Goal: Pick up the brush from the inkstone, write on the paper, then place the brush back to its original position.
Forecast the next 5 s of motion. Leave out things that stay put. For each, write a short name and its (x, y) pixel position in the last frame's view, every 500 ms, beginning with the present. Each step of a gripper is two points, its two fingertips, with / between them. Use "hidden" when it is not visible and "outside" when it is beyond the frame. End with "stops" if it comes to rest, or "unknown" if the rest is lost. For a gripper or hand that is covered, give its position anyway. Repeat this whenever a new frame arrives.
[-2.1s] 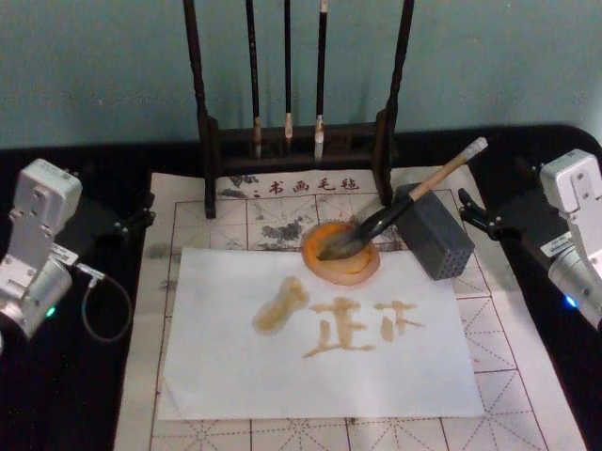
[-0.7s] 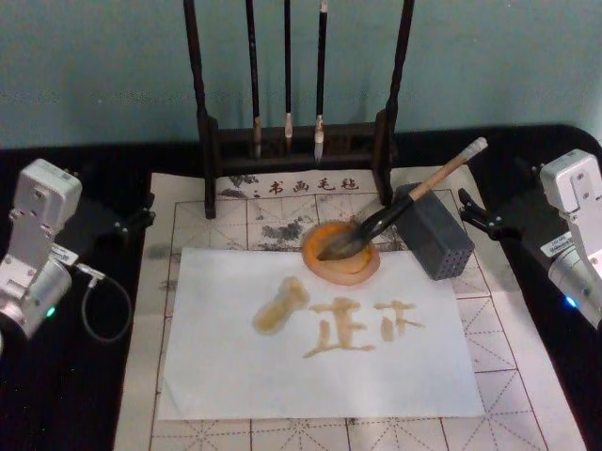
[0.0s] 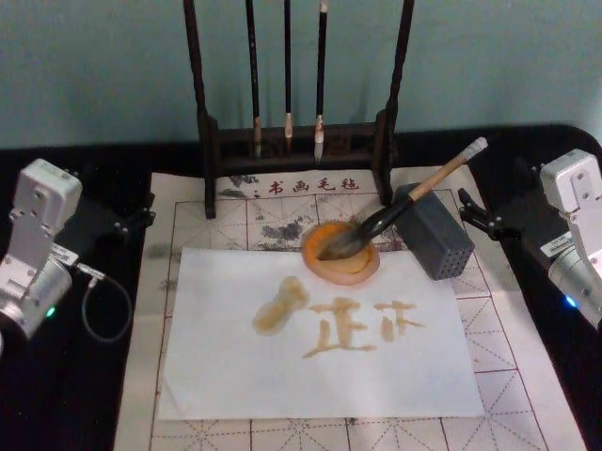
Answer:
robot's right gripper: (463, 191)/(518, 161) (463, 191)/(518, 161) (463, 192)/(518, 163) (455, 190)/(505, 180) (447, 170)/(487, 180) (440, 154)/(472, 176) (430, 150)/(460, 176) (422, 149)/(454, 174) (423, 149)/(454, 174) (426, 142)/(455, 169) (426, 144)/(452, 174)

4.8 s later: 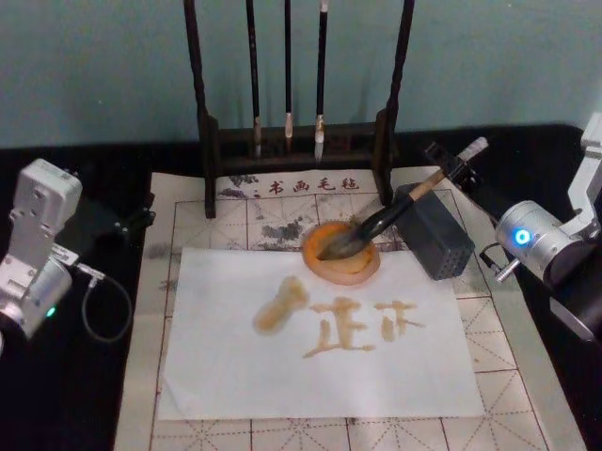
large calligraphy brush with wooden handle: (399, 205) (399, 205) (399, 205) (399, 205) (398, 203) (400, 196) (405, 176) (415, 158) (432, 166) (442, 191) (440, 214)
robot's right gripper: (426, 142)/(453, 170) (426, 146)/(452, 176) (426, 146)/(452, 175) (431, 151)/(446, 169) (437, 158)/(442, 165) (438, 155)/(443, 161) (441, 128)/(447, 134) (445, 100)/(452, 102) (462, 111)/(469, 109) (469, 141)/(476, 137) (468, 170)/(474, 163)

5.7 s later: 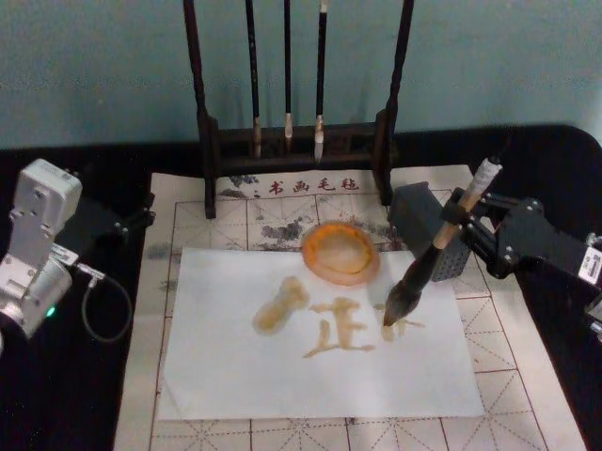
large calligraphy brush with wooden handle: (438, 246) (431, 259) (427, 264) (424, 266) (423, 268) (421, 270) (430, 272) (442, 271) (453, 270) (463, 270) (472, 270)
robot's right gripper: (449, 205)/(455, 195) (439, 220)/(444, 210) (434, 225)/(440, 214) (431, 229)/(436, 218) (426, 231)/(432, 220) (428, 234)/(434, 223) (436, 236)/(442, 225) (448, 235)/(454, 224) (460, 235)/(466, 224) (469, 235)/(475, 224) (479, 236)/(485, 225)

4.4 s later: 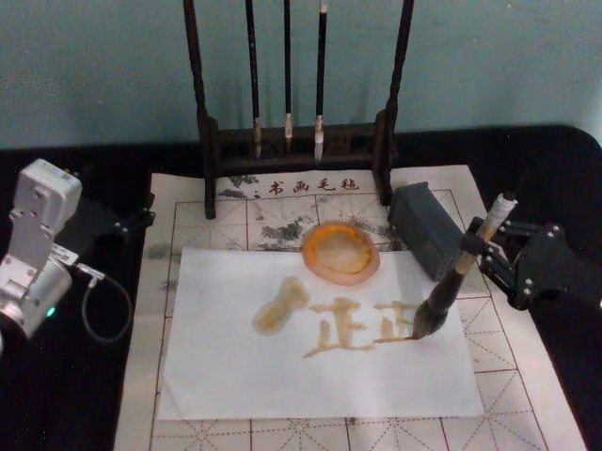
large calligraphy brush with wooden handle: (461, 270) (471, 270) (477, 265) (476, 236) (466, 188) (448, 155) (430, 153) (417, 164) (409, 173) (405, 181) (402, 187)
robot's right gripper: (467, 235)/(474, 224) (477, 236)/(483, 225) (485, 236)/(492, 224) (489, 201)/(496, 191) (490, 141)/(497, 136) (480, 96)/(487, 95) (459, 94)/(465, 97) (450, 115)/(456, 120) (449, 127)/(455, 133) (443, 135)/(449, 141) (441, 140)/(447, 146)

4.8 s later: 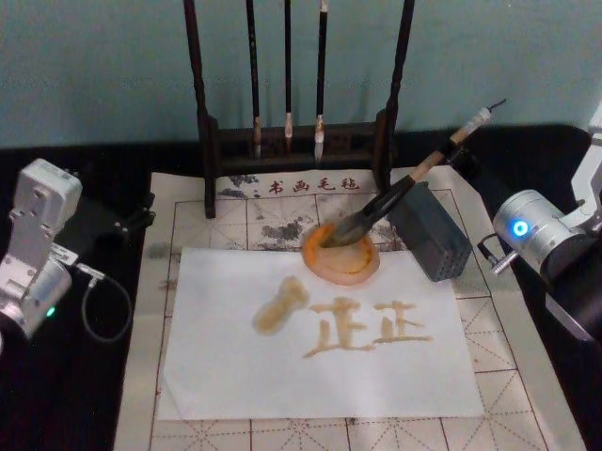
large calligraphy brush with wooden handle: (403, 185) (402, 189) (401, 193) (401, 197) (400, 201) stops
robot's right gripper: (441, 139)/(447, 144) (441, 144)/(447, 150) (443, 149)/(448, 156) (442, 154)/(448, 161) (441, 159)/(447, 166) (441, 159)/(446, 166) (436, 154)/(449, 169) (430, 146)/(455, 177) (429, 145)/(457, 179) (444, 154)/(472, 187) (454, 171)/(489, 194)

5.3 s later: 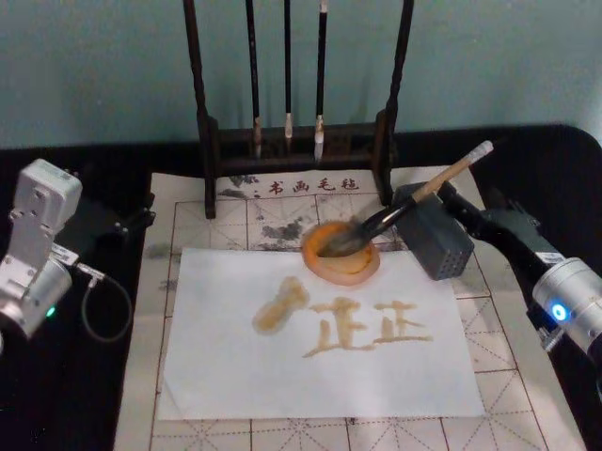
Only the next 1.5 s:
robot's right gripper: (446, 187)/(492, 192) (433, 214)/(484, 198) (429, 222)/(480, 202) (429, 222)/(481, 202)

